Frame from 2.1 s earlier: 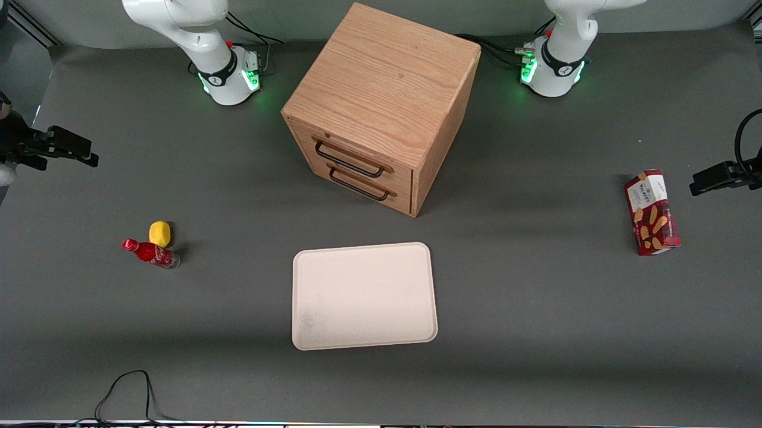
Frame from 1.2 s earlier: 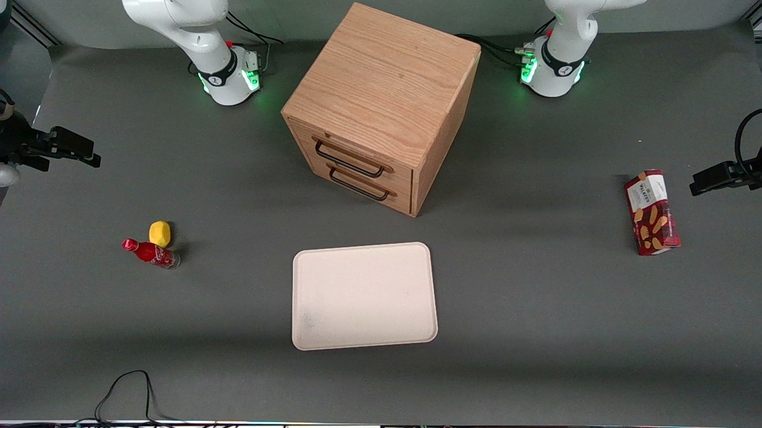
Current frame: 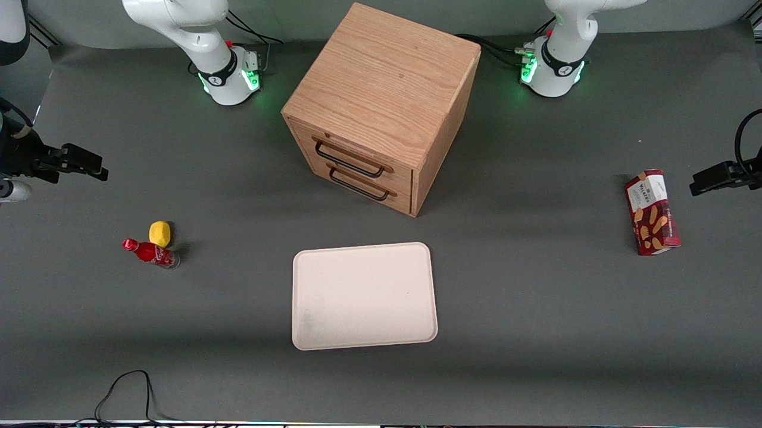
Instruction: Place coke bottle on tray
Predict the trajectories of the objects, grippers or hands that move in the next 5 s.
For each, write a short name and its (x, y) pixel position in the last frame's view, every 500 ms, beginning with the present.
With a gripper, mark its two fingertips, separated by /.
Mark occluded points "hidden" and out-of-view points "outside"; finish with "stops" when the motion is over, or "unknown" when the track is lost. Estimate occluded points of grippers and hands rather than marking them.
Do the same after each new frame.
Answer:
gripper: (61, 179)/(106, 177) (16, 191)/(63, 188) outside/(44, 205) (13, 211)/(59, 204) (15, 210)/(61, 203) (44, 231)/(86, 224) (80, 249)/(118, 244) (105, 249)/(140, 244) (117, 248)/(151, 241) (120, 246)/(150, 241) (131, 245)/(143, 243)

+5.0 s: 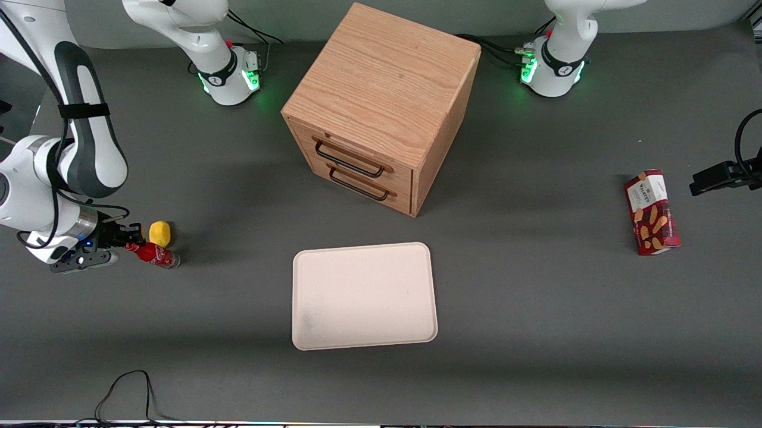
red coke bottle: (152, 253) (152, 253) (131, 237) (93, 213) (104, 211) (174, 239) (236, 278) (278, 305) (287, 311) (296, 316) (301, 319)
gripper: (131, 245)/(143, 243) (131, 245)/(143, 243) (106, 232)/(118, 230) (53, 197)/(67, 194) (61, 195)/(77, 193) (154, 231)/(168, 230) (233, 279)/(246, 279) (266, 299)/(278, 300) (280, 304)/(292, 305) (281, 307)/(293, 307) (280, 312)/(298, 313)

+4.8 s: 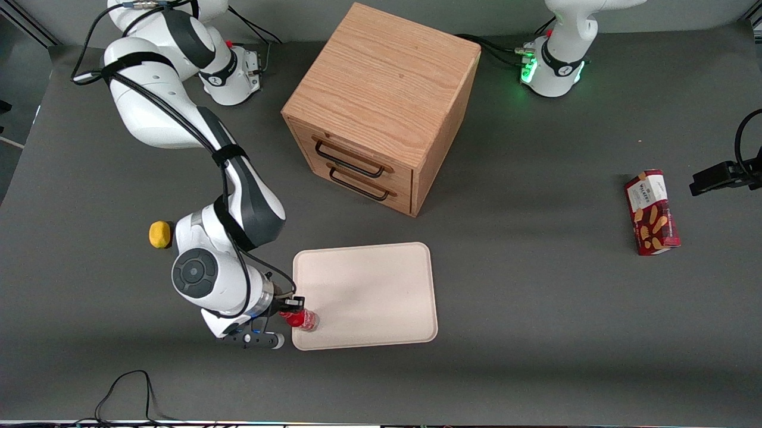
gripper: (284, 309)/(296, 309) (273, 311)/(307, 314) (270, 312)/(305, 316) (270, 312)/(305, 316) (273, 311)/(308, 317) (272, 295)/(309, 302) (232, 257)/(274, 264) (164, 209)/(210, 210) (89, 166)/(135, 163) (92, 156)/(135, 153) (86, 155)/(128, 152)

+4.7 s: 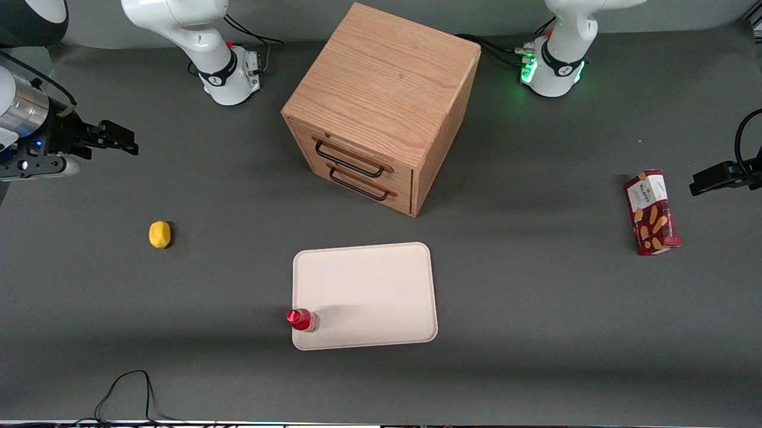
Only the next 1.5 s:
gripper: (93, 155)/(136, 151) (83, 155)/(125, 152) (70, 155)/(113, 153) (73, 155)/(116, 153)

